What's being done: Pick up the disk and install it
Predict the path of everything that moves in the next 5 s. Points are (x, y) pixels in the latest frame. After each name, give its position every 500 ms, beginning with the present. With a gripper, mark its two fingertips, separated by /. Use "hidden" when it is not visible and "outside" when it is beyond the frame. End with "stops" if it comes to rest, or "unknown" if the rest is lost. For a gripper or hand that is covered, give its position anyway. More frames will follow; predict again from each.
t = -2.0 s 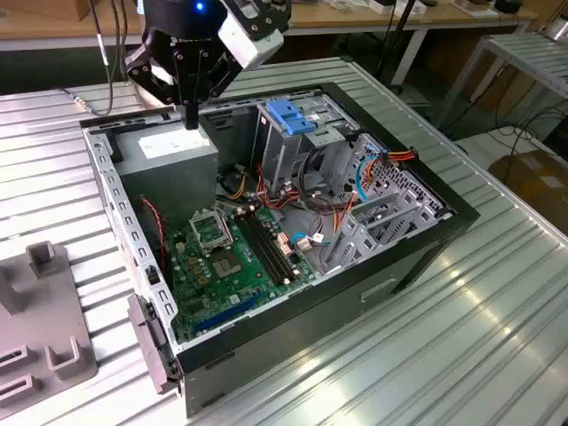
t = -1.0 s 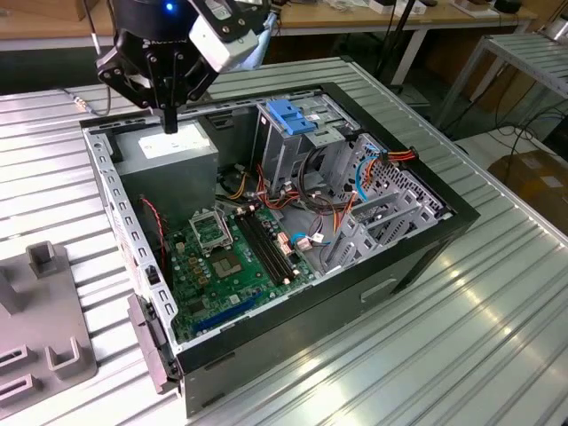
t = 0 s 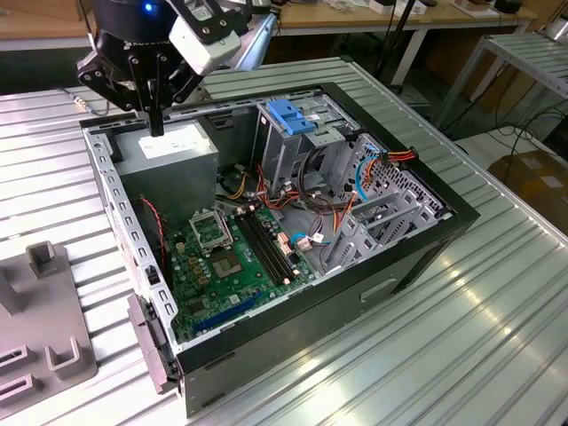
gripper: (154, 135)/(154, 135) (144, 137)/(144, 137) (136, 139)/(135, 139) (127, 141)/(127, 141) (117, 143)/(117, 143) (105, 146)/(105, 146) (95, 148)/(94, 148) (85, 150)/(84, 150) (75, 152)/(75, 152) (64, 154)/(64, 154) (52, 157)/(52, 157)

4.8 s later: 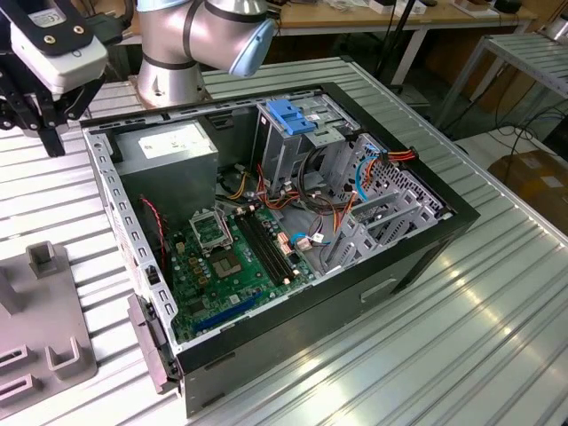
gripper: (57, 156)/(57, 156) (43, 159)/(43, 159) (27, 162)/(27, 162) (10, 165)/(10, 165) outside outside outside outside outside outside outside

